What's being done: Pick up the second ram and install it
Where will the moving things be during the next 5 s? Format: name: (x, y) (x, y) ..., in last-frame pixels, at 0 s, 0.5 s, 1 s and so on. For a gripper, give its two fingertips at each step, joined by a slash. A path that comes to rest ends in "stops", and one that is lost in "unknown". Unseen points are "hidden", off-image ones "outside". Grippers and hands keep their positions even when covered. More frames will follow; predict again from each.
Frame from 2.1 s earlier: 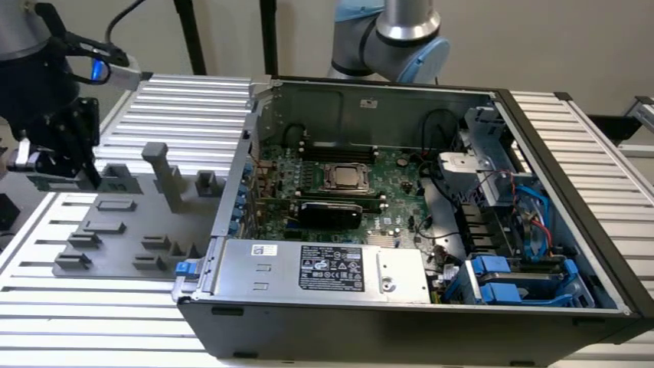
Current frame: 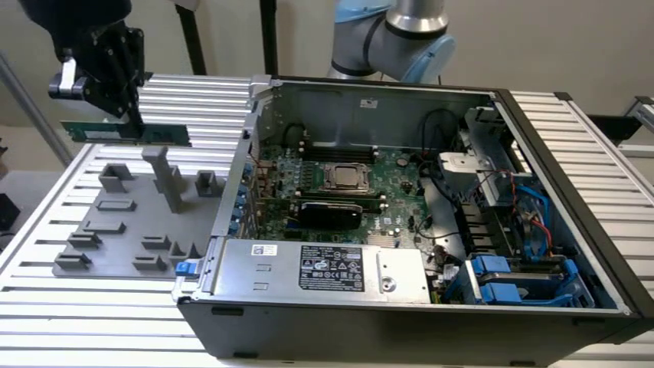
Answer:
green RAM stick: (127, 134) (148, 128) (169, 122) (188, 120) (208, 120) (231, 121) (256, 124) (275, 127) (294, 128) (317, 131) (328, 132)
gripper: (137, 134)/(137, 134) (154, 123)/(154, 123) (176, 122)/(176, 122) (197, 122)/(197, 122) (220, 122)/(220, 122) (242, 124)/(242, 124) (264, 127)/(264, 127) (284, 129)/(284, 129) (303, 131)/(303, 131) (321, 133)/(321, 133) (336, 134)/(336, 134)

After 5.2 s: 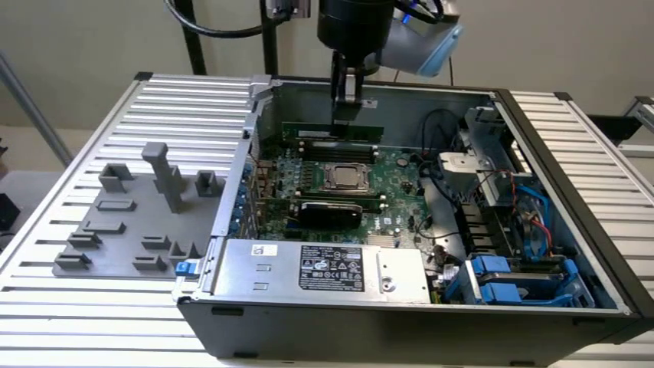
green RAM stick: (333, 132) (340, 131) (346, 132) (348, 135) (350, 137) (350, 138) (350, 138) (350, 139) (348, 142) (344, 146) (340, 151)
gripper: (340, 134)/(340, 134) (347, 134)/(347, 134) (351, 133)/(351, 133) (355, 136)/(355, 136) (356, 140)/(356, 140) (356, 140)/(356, 140) (356, 140)/(356, 140) (356, 140)/(356, 140) (352, 143)/(352, 143) (344, 147)/(344, 147) (344, 151)/(344, 151)

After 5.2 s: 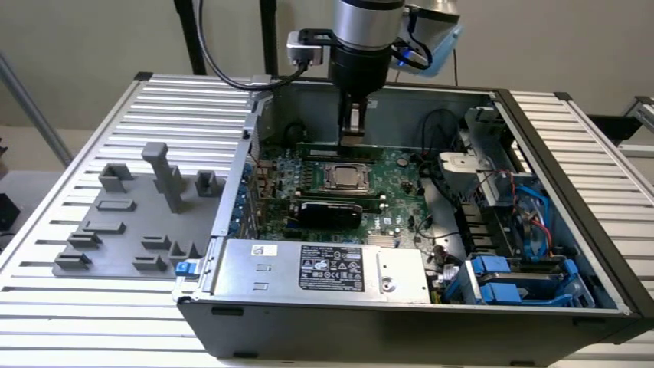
green RAM stick: (338, 152) (342, 157) (343, 161) (343, 165) (342, 169) (342, 173) (342, 178) (342, 182) (341, 185) stops
gripper: (344, 153)/(344, 153) (348, 158)/(348, 158) (349, 162)/(349, 162) (348, 167)/(348, 167) (348, 171)/(348, 171) (347, 175)/(347, 175) (347, 179)/(347, 179) (346, 183)/(346, 183) (346, 184)/(346, 184) (346, 187)/(346, 187) (346, 189)/(346, 189)

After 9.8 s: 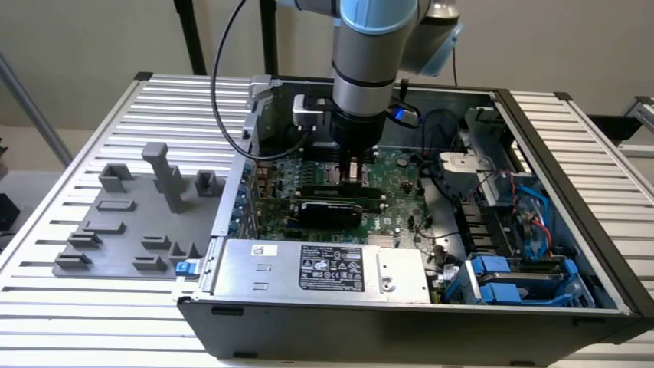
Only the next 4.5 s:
gripper: (346, 169)/(347, 207) (346, 166)/(347, 204) (347, 171)/(347, 192) (346, 184)/(346, 184) (346, 184)/(346, 184) (346, 184)/(346, 184) (346, 184)/(346, 184) (345, 187)/(345, 187) stops

